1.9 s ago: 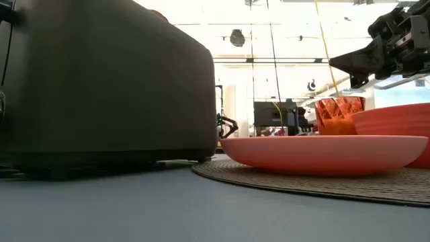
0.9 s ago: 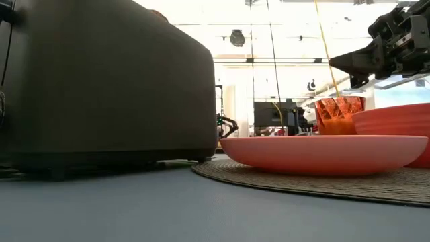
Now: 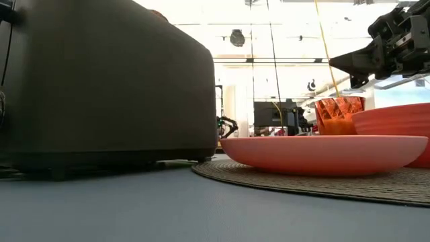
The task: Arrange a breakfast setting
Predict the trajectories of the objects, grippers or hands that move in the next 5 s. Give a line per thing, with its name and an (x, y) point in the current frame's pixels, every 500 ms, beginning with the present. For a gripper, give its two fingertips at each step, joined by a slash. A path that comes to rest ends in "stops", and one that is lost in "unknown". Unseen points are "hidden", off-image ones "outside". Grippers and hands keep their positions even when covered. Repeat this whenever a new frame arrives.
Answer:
robot's left gripper: (111, 38)/(100, 27) (111, 31)/(100, 18) (117, 25)/(111, 11) (117, 27)/(113, 14) (116, 23)/(111, 10) (118, 29)/(114, 13) (121, 26)/(116, 5) outside outside outside (124, 19)/(131, 19)

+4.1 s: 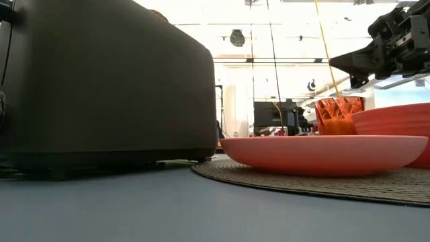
robot's left gripper: outside outside (124, 26)/(131, 27) (120, 52)/(123, 56) (117, 62)/(116, 65) (118, 67)/(117, 68) (117, 68)/(117, 68) (117, 68)/(117, 68) (117, 67)/(117, 67) (112, 56)/(112, 56) (105, 45)/(105, 45)

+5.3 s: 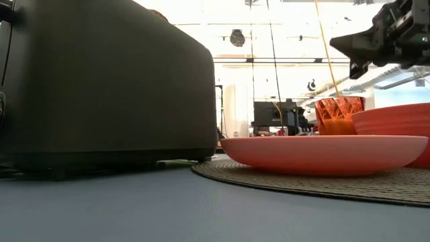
red and white cereal box: hidden hidden (131, 13) (151, 17) (170, 26) (187, 26) (193, 28) (193, 28) (193, 28) (194, 27) (196, 25)
robot's left gripper: (102, 40)/(102, 40) (104, 29)/(104, 29) (112, 2)/(112, 2) outside outside outside outside stops
robot's right gripper: (331, 47)/(330, 47) (339, 16)/(332, 26) (343, 0)/(333, 23) outside/(312, 8) outside/(282, 13) (260, 2)/(262, 17) (249, 17)/(251, 31) (247, 22)/(249, 36) (244, 14)/(245, 34) (231, 28)/(234, 44) (229, 35)/(232, 51)

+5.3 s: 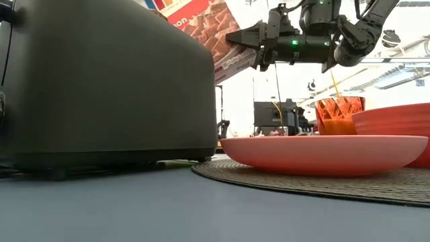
red and white cereal box: (197, 24) (197, 24) (198, 23) (198, 23) (198, 23) (198, 23) (198, 23) (201, 20) (207, 13) (214, 7) (221, 2)
robot's left gripper: outside outside outside outside outside outside outside outside outside outside (157, 19)/(158, 11)
robot's right gripper: (229, 37)/(232, 52) (229, 35)/(231, 52) (229, 37)/(230, 49) (229, 37)/(230, 49) (230, 34)/(231, 45) (230, 35)/(231, 46) (230, 34)/(231, 45) (230, 32)/(233, 43) (234, 19)/(236, 31) (241, 6)/(244, 19) outside/(251, 12)

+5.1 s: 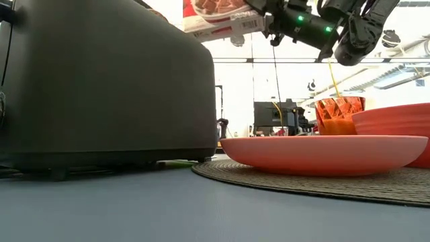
red and white cereal box: (223, 1) (231, 1) (242, 0) hidden hidden hidden hidden hidden hidden hidden hidden
robot's left gripper: (161, 22)/(162, 14) (176, 30)/(179, 23) (188, 29)/(193, 20) (197, 33)/(205, 18) (201, 27)/(208, 8) (217, 16)/outside (227, 9)/outside outside outside outside outside
robot's right gripper: outside/(250, 12) outside/(258, 1) outside outside outside outside outside outside outside outside outside

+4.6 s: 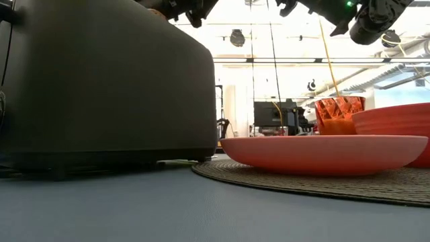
red and white cereal box: hidden hidden hidden hidden hidden hidden hidden (243, 0) (244, 0) (247, 0) (257, 1)
robot's left gripper: outside outside outside outside outside outside outside outside outside outside (242, 15)/outside

